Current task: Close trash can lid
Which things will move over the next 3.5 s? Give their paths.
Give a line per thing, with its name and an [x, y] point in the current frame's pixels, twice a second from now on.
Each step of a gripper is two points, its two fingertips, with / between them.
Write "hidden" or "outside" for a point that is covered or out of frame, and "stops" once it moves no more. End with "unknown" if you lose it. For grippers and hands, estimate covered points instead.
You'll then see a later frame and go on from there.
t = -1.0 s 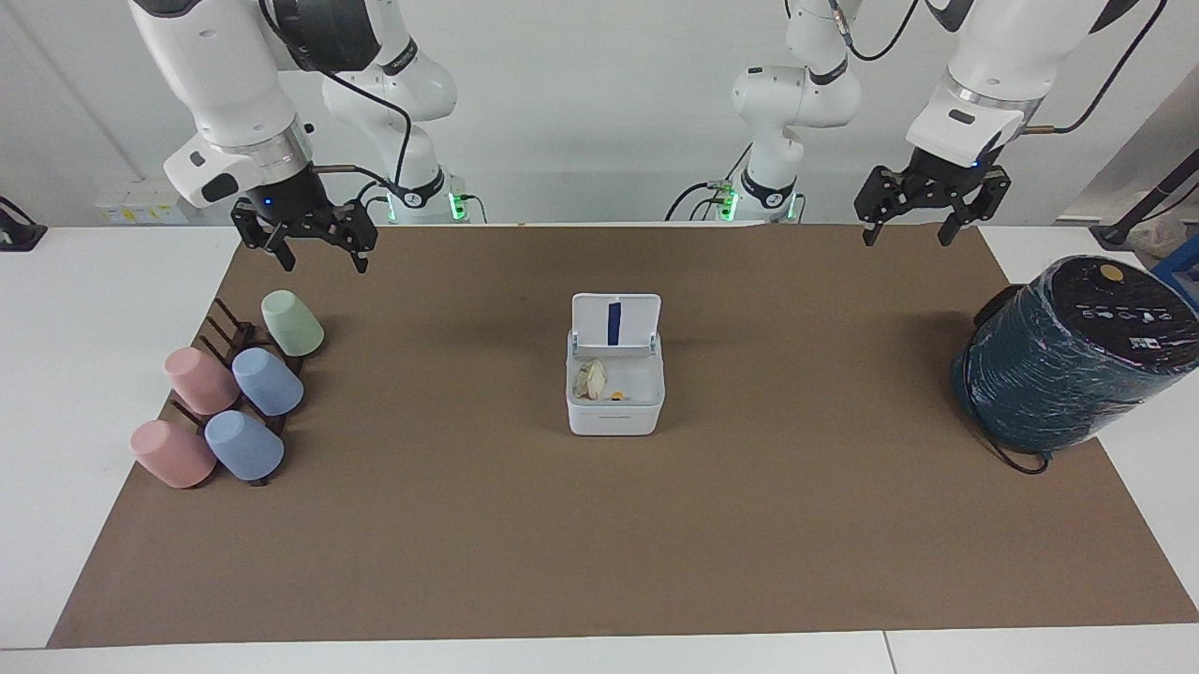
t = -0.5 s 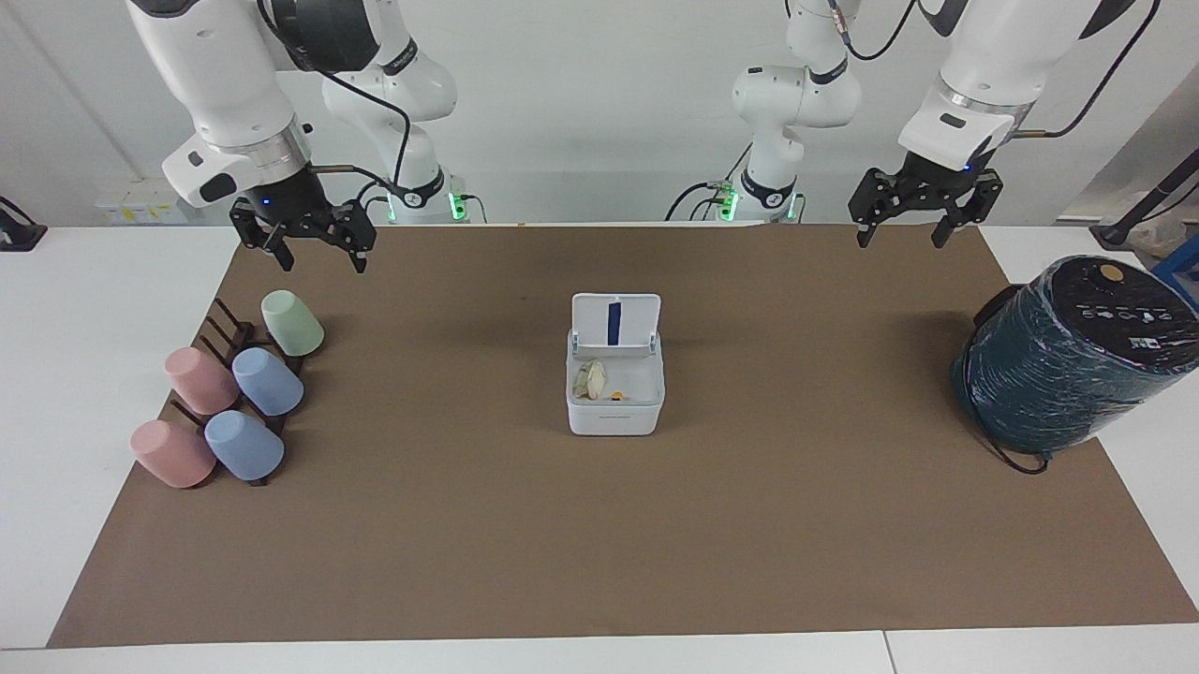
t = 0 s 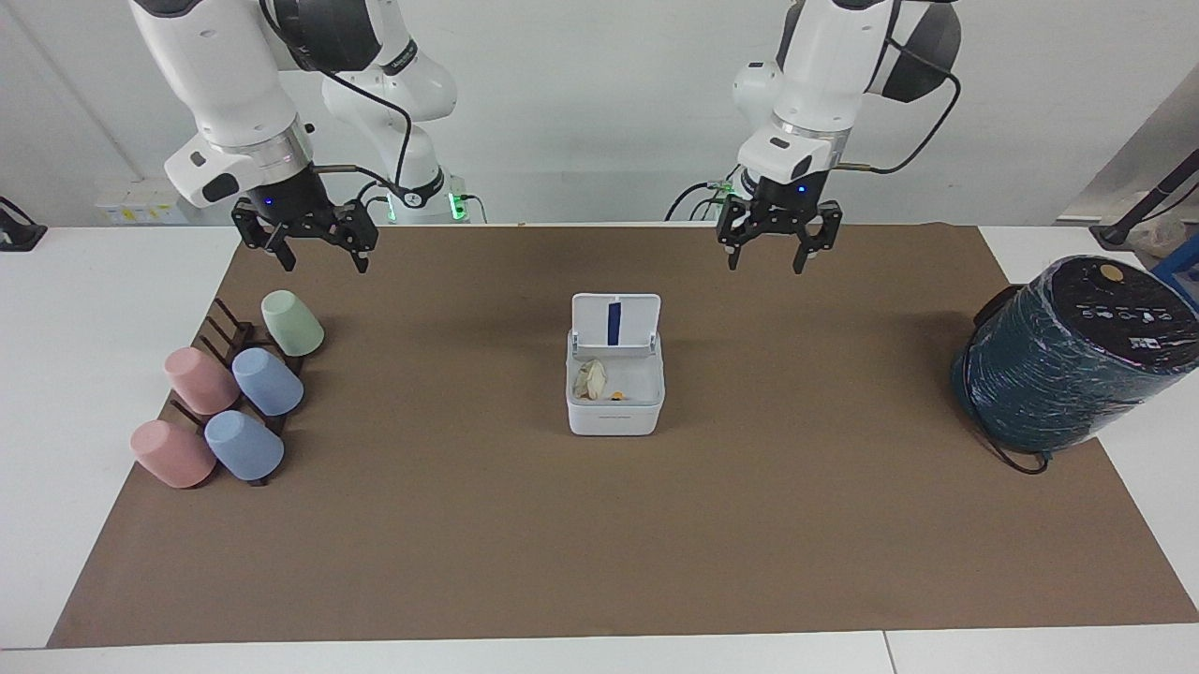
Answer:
white trash can lid: [614, 320] [614, 320] [614, 326] [614, 346] [614, 365] stops
right gripper: [732, 268]/[798, 273] [666, 266]/[694, 268] [628, 309]/[654, 310] [631, 352]/[651, 353] [623, 383]/[640, 377] [615, 387]/[634, 384] [630, 371]/[653, 371] [659, 350]/[680, 350]

